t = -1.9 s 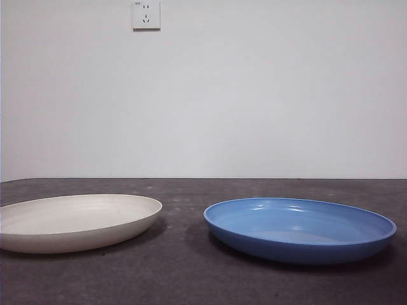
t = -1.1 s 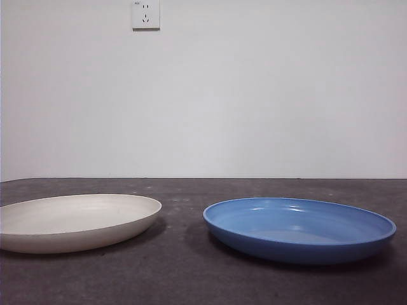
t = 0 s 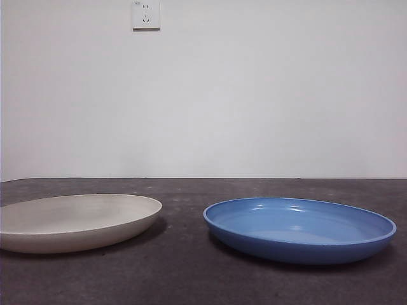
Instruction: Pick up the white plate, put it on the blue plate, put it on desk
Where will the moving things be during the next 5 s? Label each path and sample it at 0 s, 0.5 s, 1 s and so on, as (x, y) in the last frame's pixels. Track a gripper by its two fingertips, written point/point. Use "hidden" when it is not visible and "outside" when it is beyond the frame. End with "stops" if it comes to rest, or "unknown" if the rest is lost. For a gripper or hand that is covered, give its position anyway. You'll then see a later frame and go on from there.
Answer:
white plate: (72, 222) (72, 222) (72, 222) (72, 222) (72, 222) (72, 222) (72, 222) (72, 222) (72, 222) (73, 222) (87, 193)
left gripper: outside outside (24, 9)/(0, 19) outside (48, 118)/(0, 139) (48, 156)/(0, 176) (53, 179)/(0, 201) (48, 188)/(0, 209) (34, 200)/(0, 214) (18, 209)/(4, 214) (25, 185)/(14, 188)
right gripper: outside outside (400, 5)/(406, 16) (392, 4)/(406, 13) (384, 1)/(406, 9) (380, 0)/(406, 8) (380, 0)/(406, 8) (380, 0)/(406, 8) (380, 0)/(406, 8) (381, 1)/(406, 8) outside

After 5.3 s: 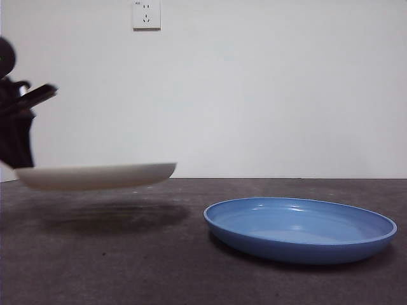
white plate: (95, 176) (179, 153) (258, 159) (288, 193) (294, 205) (301, 213) (299, 216) stops
left gripper: (29, 170)/(20, 172) (108, 145)/(99, 147) (178, 153)/(169, 156) (206, 181)/(197, 182) (211, 190)/(203, 191) (217, 196)/(208, 196) (237, 182)/(200, 194) (241, 128)/(188, 152) (200, 39)/(150, 55) outside outside

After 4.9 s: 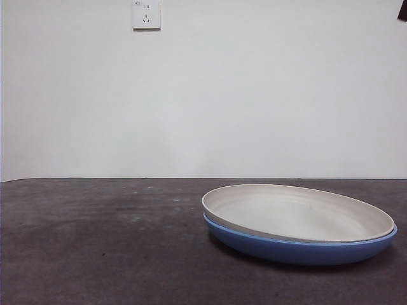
white plate: (298, 217) (298, 217) (298, 217) (298, 217) (297, 217) (296, 216) (282, 207) (234, 183) (207, 188) (195, 208) (196, 212)
blue plate: (300, 230) (300, 230) (300, 230) (300, 230) (299, 230) (298, 230) (286, 221) (238, 196) (210, 200) (198, 219) (199, 225)
right gripper: (400, 20)/(406, 54) (377, 65)/(406, 102) (337, 131)/(395, 167) (322, 178)/(385, 214) (333, 208)/(382, 233) (360, 226)/(378, 228) (349, 210)/(365, 209) (303, 181)/(318, 178) (278, 188)/(293, 186) (269, 208)/(282, 207) (261, 209)/(292, 219)

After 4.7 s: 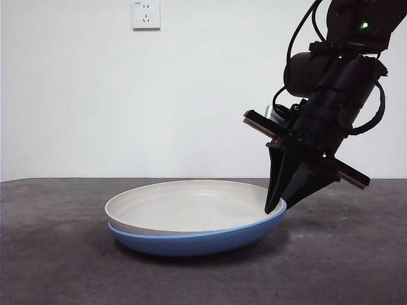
right gripper: (267, 212)/(280, 212) (257, 204)/(303, 223) (275, 104)/(340, 132) outside outside outside outside outside outside outside outside

